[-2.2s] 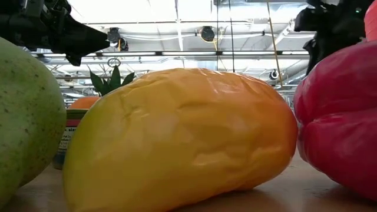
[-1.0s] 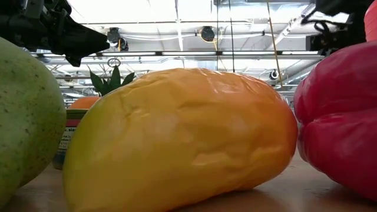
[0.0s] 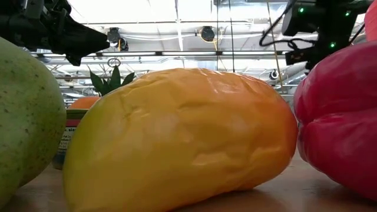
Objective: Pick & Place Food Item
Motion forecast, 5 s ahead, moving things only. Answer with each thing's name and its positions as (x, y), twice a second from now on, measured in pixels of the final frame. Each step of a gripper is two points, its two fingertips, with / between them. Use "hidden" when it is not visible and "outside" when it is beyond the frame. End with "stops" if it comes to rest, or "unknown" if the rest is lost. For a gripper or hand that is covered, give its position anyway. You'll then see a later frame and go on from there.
robot's right gripper: (313, 107)/(312, 104) (304, 101)/(305, 98) (291, 82)/(289, 83) (274, 106)/(274, 105) (285, 117)/(285, 116) (271, 116)/(272, 115) (264, 61)/(263, 62) (240, 33)/(239, 33) (200, 35)/(200, 36) (173, 81)/(172, 80) (161, 103)/(159, 99)

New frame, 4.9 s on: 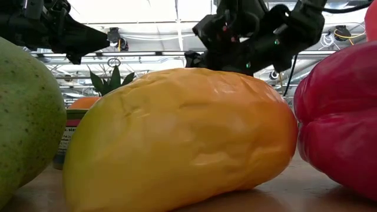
orange fruit: (88, 114) (88, 114) (89, 114) hidden (95, 115) hidden hidden hidden (103, 117) stops
pink-red rounded fruit: (373, 25) (369, 25) (363, 25) (359, 26) (369, 25) (373, 25) stops
robot's left gripper: (110, 41)/(107, 34) (110, 41)/(107, 34) (110, 41)/(107, 34) (110, 42)/(107, 35) (110, 41)/(107, 34) (115, 49)/(114, 43) (167, 54)/(167, 52) (179, 126)/(181, 126) (220, 124)/(222, 124) (233, 68)/(234, 67) (184, 15)/(184, 12)
robot's right gripper: (163, 102)/(161, 98) (159, 118)/(157, 115) (166, 135)/(164, 132) (182, 120)/(182, 119) (208, 117)/(208, 117) (213, 51)/(213, 51) (256, 27)/(256, 27) (268, 28)/(267, 28) (268, 34)/(267, 34) (267, 63)/(267, 63) (252, 86)/(252, 86)

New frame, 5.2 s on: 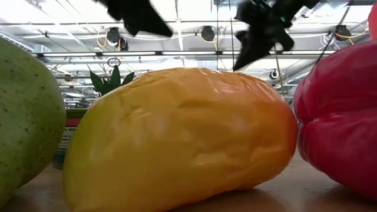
robot's left gripper: (171, 35)/(171, 33) (161, 58)/(160, 56) (157, 57)/(156, 55) (157, 57)/(156, 55) (161, 54)/(160, 53) (165, 55)/(165, 54) (171, 65)/(170, 65) (195, 87)/(192, 96) (192, 86)/(192, 100) (204, 95)/(204, 112) (205, 105)/(210, 124)
robot's right gripper: (233, 73)/(233, 72) (221, 101)/(215, 99) (224, 104)/(214, 99) (230, 121)/(219, 114) (233, 132)/(225, 126) (232, 135)/(229, 134) (224, 133)/(224, 133) (217, 124)/(217, 124) (211, 108)/(211, 108) (208, 106)/(208, 106) (207, 100)/(207, 100)

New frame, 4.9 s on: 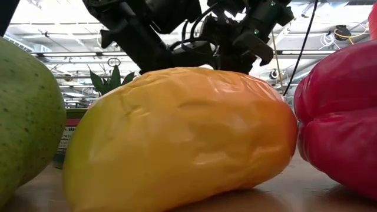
round grey-green food item: hidden hidden hidden hidden (86, 59) (76, 89) (72, 104) hidden hidden hidden hidden
robot's left gripper: (204, 105)/(209, 125) (207, 110)/(208, 118) (190, 78)/(191, 85) (124, 17)/(125, 19) (85, 62)/(83, 67) (76, 87)/(75, 93) (69, 97)/(69, 103) (73, 109)/(73, 116) (71, 107)/(71, 114) (67, 117)/(67, 124) (69, 119)/(70, 126)
robot's right gripper: (206, 100)/(206, 100) (206, 99)/(206, 99) (205, 71)/(204, 72) outside (270, 11)/(269, 11) (266, 32)/(266, 32) stops

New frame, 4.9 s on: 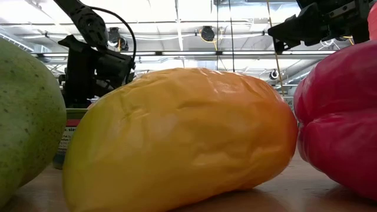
robot's left gripper: (69, 119)/(70, 126) (71, 121)/(73, 130) (69, 123)/(70, 133) (68, 125)/(66, 137) (72, 84)/(71, 92) (108, 9)/(105, 5) (101, 44)/(99, 42) (95, 57)/(93, 55) (99, 60)/(98, 59) (97, 45)/(95, 43) (99, 47)/(98, 45)
robot's right gripper: (267, 34)/(267, 34) (267, 34)/(267, 34) (267, 34)/(267, 34) (267, 34)/(267, 34) (267, 34)/(267, 35) (268, 37)/(267, 37) (268, 20)/(268, 20) (273, 9)/(273, 9) (266, 20)/(265, 20) (274, 12)/(274, 12) (261, 28)/(261, 29)

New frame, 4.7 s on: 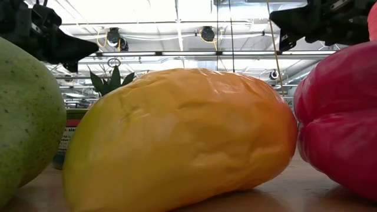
pink-red rounded fruit: (375, 25) (375, 25) (375, 25) (375, 25) (375, 25) (372, 26) (365, 30) (369, 29) (373, 28) (376, 26) (376, 26)
robot's left gripper: (99, 47)/(97, 45) (99, 48)/(98, 45) (100, 48)/(98, 46) (99, 42)/(98, 41) (99, 42)/(98, 41) (99, 43)/(98, 42) (102, 48)/(101, 47) (102, 52)/(102, 51) stops
robot's right gripper: (267, 19)/(267, 20) (264, 21)/(262, 24) (267, 6)/(262, 12) outside outside outside outside/(313, 3) outside outside outside outside

